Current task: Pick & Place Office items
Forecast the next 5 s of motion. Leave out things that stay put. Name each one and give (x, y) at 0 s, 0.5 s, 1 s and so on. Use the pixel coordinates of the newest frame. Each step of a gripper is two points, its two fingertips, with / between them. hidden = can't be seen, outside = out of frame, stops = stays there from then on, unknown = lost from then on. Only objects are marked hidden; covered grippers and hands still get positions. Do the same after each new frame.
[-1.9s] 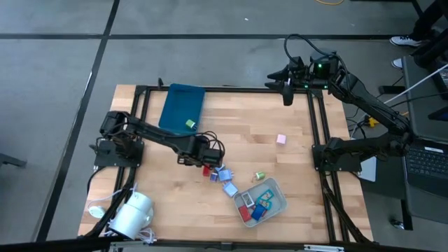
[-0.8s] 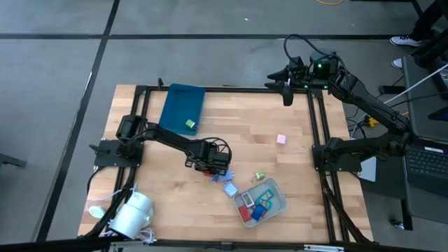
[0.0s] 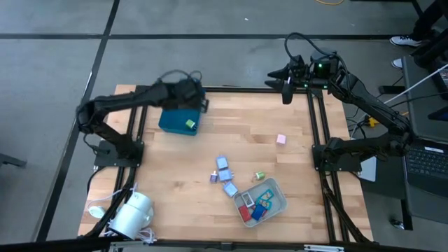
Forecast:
robot's left gripper: (192, 100)/(196, 102) (183, 96)/(187, 97) (182, 98)/(191, 100) (197, 124)/(207, 127) (200, 168)/(210, 169) (212, 176)/(222, 178) (208, 181)/(218, 183) (205, 179)/(213, 181) (201, 177)/(211, 183) (206, 170)/(212, 180) (212, 169)/(214, 180)

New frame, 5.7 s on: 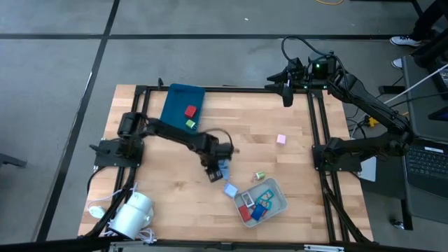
robot's left gripper: (211, 167)/(213, 171) (211, 113)/(215, 116) (184, 107)/(189, 108) (180, 107)/(190, 107) (204, 109)/(209, 117) (219, 138)/(216, 151) (230, 152)/(229, 164) (226, 163)/(226, 175) (226, 167)/(226, 179) (223, 172)/(222, 183) (224, 170)/(225, 178)

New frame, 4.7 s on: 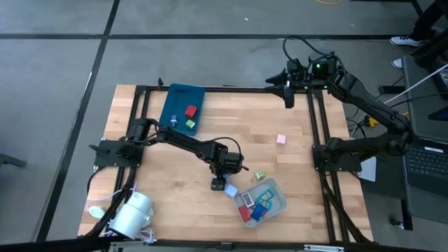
light blue charger: (224, 174) (228, 165) (233, 143) (220, 118) hidden hidden hidden hidden hidden (197, 99) (197, 99)
robot's left gripper: (222, 172)/(221, 183) (227, 165)/(228, 173) (232, 141)/(234, 148) (211, 102)/(217, 108) (197, 82)/(204, 84) (179, 92)/(185, 94) (183, 96)/(191, 98) (199, 99)/(206, 104) (219, 129)/(218, 142) (234, 166)/(228, 178) (233, 181)/(227, 194)
robot's right gripper: (264, 90)/(265, 82) (264, 89)/(265, 82) (264, 88)/(265, 80) (264, 86)/(266, 79) (264, 83)/(267, 76) (265, 81)/(268, 75) (265, 81)/(268, 74) (265, 81)/(268, 74) (265, 82)/(268, 75) (264, 88)/(266, 80) (264, 89)/(265, 81)

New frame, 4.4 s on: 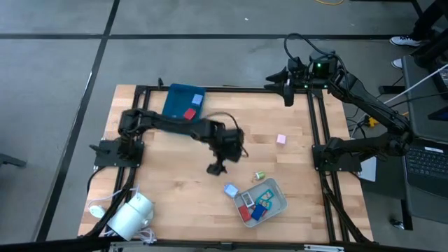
light blue charger: (230, 190) (230, 190) (230, 190) (231, 189) (235, 180) (244, 148) (246, 104) (228, 71) (204, 54) (179, 88) (178, 96)
robot's left gripper: (233, 159)/(227, 171) (233, 182)/(226, 194) (235, 182)/(229, 195) (232, 186)/(227, 198) (232, 182)/(230, 189) (245, 151)/(245, 158) (245, 104)/(247, 110) (229, 55)/(233, 60) (202, 53)/(209, 58) (177, 91)/(183, 92) (174, 98)/(181, 97)
robot's right gripper: (264, 87)/(266, 80) (264, 89)/(265, 81) (264, 89)/(265, 81) (264, 89)/(266, 81) (264, 88)/(266, 80) (264, 87)/(266, 79) (264, 85)/(266, 77) (264, 79)/(268, 73) (265, 76)/(268, 70) (264, 77)/(268, 71) (259, 80)/(262, 74)

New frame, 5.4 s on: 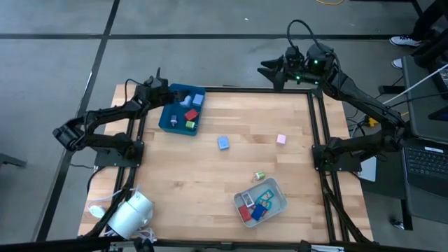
light blue charger: (223, 143) (223, 143) (223, 143) (223, 143) (223, 143) (223, 143) (223, 143) (223, 143) hidden hidden (185, 104)
robot's left gripper: (182, 92)/(191, 91) (192, 100)/(201, 105) (217, 127)/(212, 139) (225, 133)/(225, 145) (225, 136)/(228, 148) (224, 134)/(228, 147) (222, 136)/(226, 149) (220, 139)/(224, 151) (222, 115)/(230, 125) (191, 82)/(201, 90) (186, 103)/(196, 107)
robot's right gripper: (257, 70)/(261, 63) (257, 70)/(260, 64) (256, 74)/(258, 68) (255, 78)/(256, 72) stops

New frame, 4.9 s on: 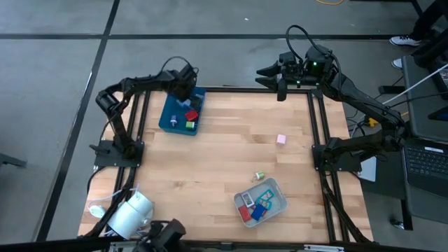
small purple adapter: (174, 120) (174, 120) (167, 120) stops
light blue charger: (186, 102) (178, 109) stops
pink cube: (281, 139) (281, 139) (281, 139) (281, 139) (281, 139) (281, 139) (281, 139) (279, 136) (275, 131) (270, 126) (254, 110)
robot's left gripper: (187, 100)/(196, 105) (176, 108)/(187, 111) (172, 106)/(185, 109) (196, 86)/(205, 86) (214, 69)/(221, 74) (214, 71)/(219, 75) (213, 72)/(216, 75) (213, 74)/(216, 78) (213, 74)/(216, 77) (212, 73)/(216, 77) (210, 75)/(213, 83)
robot's right gripper: (255, 80)/(256, 73) (255, 78)/(257, 71) (255, 78)/(257, 71) (256, 73)/(261, 67) (277, 115)/(284, 111) (277, 130)/(287, 130) (277, 138)/(290, 140) (278, 139)/(290, 142) (276, 139)/(286, 142) (271, 134)/(278, 136) (246, 109)/(251, 109)

